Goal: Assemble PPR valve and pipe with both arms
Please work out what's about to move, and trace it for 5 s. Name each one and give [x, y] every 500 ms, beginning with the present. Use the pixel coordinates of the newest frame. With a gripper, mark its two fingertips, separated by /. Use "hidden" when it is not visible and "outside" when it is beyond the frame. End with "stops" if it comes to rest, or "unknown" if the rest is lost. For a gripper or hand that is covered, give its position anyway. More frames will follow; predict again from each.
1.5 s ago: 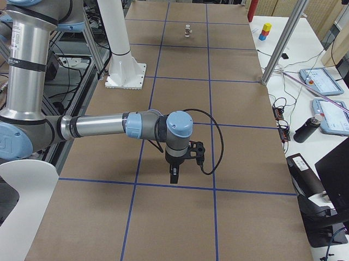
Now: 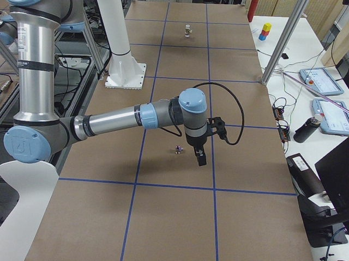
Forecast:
white PPR valve: [188, 31] [188, 31] [188, 31] [188, 31] [188, 31] [188, 31] [188, 31] [191, 33] [196, 41] [195, 53] [195, 64]
robot's left gripper: outside [199, 3]/[196, 6] [193, 15]/[191, 20] [189, 23]/[188, 28] [188, 26]/[186, 31] [187, 28]/[185, 33] [187, 30]/[186, 33] [191, 32]/[190, 34] [194, 41]/[194, 44] [196, 57]/[196, 60] [194, 64]/[194, 68]

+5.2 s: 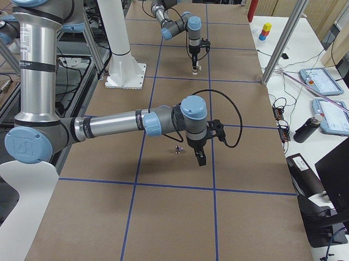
white PPR valve: [195, 68] [194, 71] [193, 74] stops
small metal pipe fitting: [178, 150] [178, 150] [178, 150] [178, 150] [178, 150] [178, 150] [178, 150] [178, 150] [178, 150] [181, 143] [186, 133]
robot's left gripper: [194, 66]/[193, 70] [191, 70]/[191, 74] [192, 72]/[191, 76] [192, 71]/[191, 76] [192, 62]/[191, 69] [194, 36]/[191, 43] [204, 14]/[200, 20] [208, 2]/[202, 9] stops
robot's right gripper: [196, 146]/[201, 164] [196, 146]/[201, 163] [196, 146]/[201, 164] [196, 146]/[201, 164] [195, 145]/[201, 163] [194, 142]/[199, 159] [193, 132]/[197, 148] [184, 135]/[187, 149] [179, 141]/[183, 155] [178, 144]/[181, 155] [179, 145]/[180, 149]

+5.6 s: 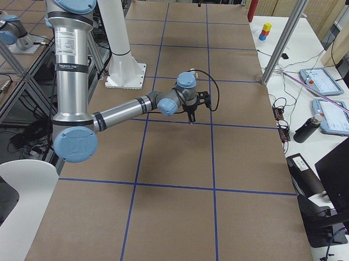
small metal pipe fitting: [191, 121] [196, 93] [199, 66] [196, 62] [194, 63] [193, 66] stops
robot's left gripper: [203, 1]/[199, 8] outside outside stops
robot's right gripper: [191, 119]/[192, 122] [203, 86]/[203, 89] [200, 62]/[200, 65] [196, 57]/[196, 60] [194, 61]/[193, 63] [194, 64]/[193, 66] stops

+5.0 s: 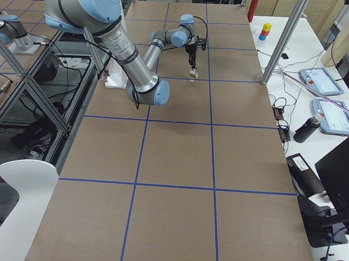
robot's right gripper: [194, 66]/[193, 69] [194, 66]/[193, 69] [194, 66]/[193, 69] [193, 67]/[193, 69] [193, 67]/[193, 69] [193, 67]/[193, 69] [194, 65]/[193, 70] [194, 65]/[192, 70] [193, 66]/[192, 71] [194, 59]/[192, 66] [199, 60]/[198, 69]

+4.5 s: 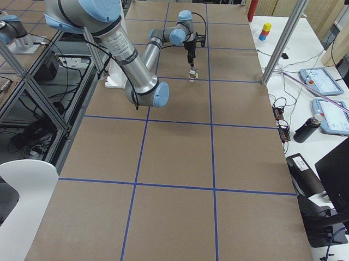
robot's right gripper: [194, 59]/[192, 67] [199, 59]/[198, 68] [207, 73]/[209, 83] [211, 97]/[216, 108] [200, 134]/[205, 148] [183, 157]/[185, 174] [176, 164]/[177, 181] stops

